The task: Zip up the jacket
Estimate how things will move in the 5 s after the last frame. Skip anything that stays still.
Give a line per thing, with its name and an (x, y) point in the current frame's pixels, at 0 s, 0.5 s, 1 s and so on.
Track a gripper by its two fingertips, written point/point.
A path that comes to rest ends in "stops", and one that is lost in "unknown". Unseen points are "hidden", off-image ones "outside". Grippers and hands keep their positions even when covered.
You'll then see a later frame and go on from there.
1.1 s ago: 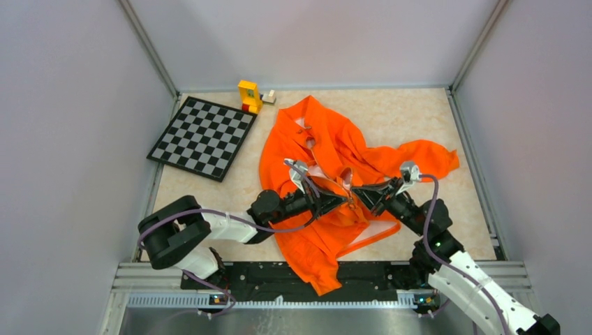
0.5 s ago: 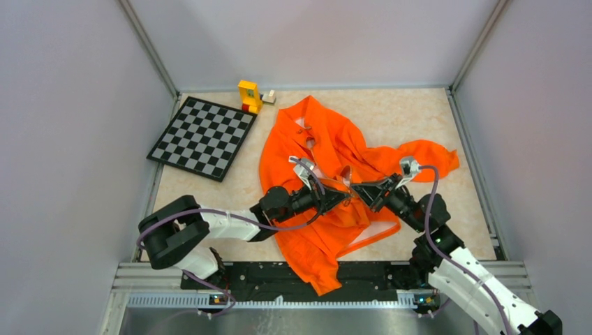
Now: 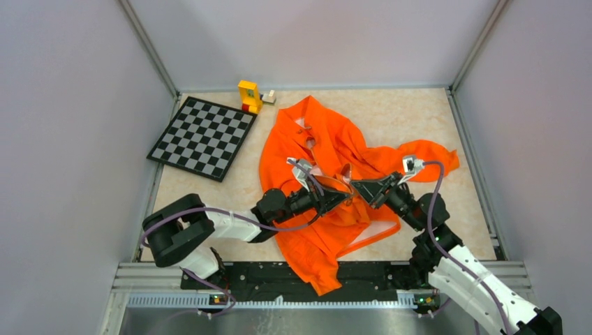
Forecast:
robot's left gripper: (350, 195)/(350, 195) (351, 192)/(351, 192) (351, 195)/(351, 195) (349, 199)/(349, 199) (349, 215)/(349, 215) (349, 216)/(349, 216) (349, 216)/(349, 216) (349, 216)/(349, 216) (350, 216)/(350, 216) (349, 215)/(349, 215) (351, 220)/(351, 220)
robot's right gripper: (351, 180)/(351, 180) (353, 177)/(353, 177) (353, 176)/(353, 176) (347, 177)/(347, 177) (351, 186)/(370, 187) (360, 226)/(376, 219) (347, 228)/(356, 224) (348, 221)/(350, 220) (345, 220)/(345, 220) (338, 200)/(338, 200) (325, 170)/(325, 170)

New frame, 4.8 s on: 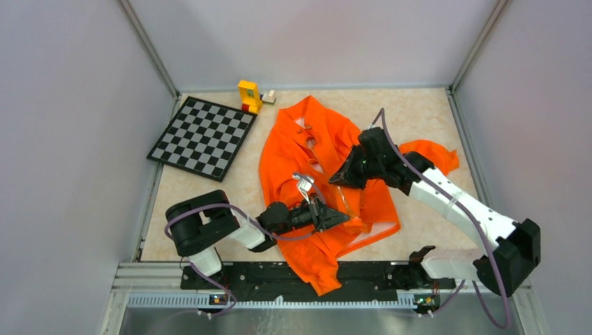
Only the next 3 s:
robot's left gripper: (350, 217)/(350, 217) (355, 225)/(355, 225) (361, 233)/(361, 233) (369, 236)/(369, 236) (365, 221)/(370, 223) (347, 198)/(358, 210) (284, 116)/(304, 145)
robot's right gripper: (330, 180)/(330, 180) (321, 137)/(321, 137) (304, 96)/(304, 96) (298, 81)/(298, 81) (313, 71)/(331, 80) (406, 88)/(439, 88) (477, 108)/(514, 107)

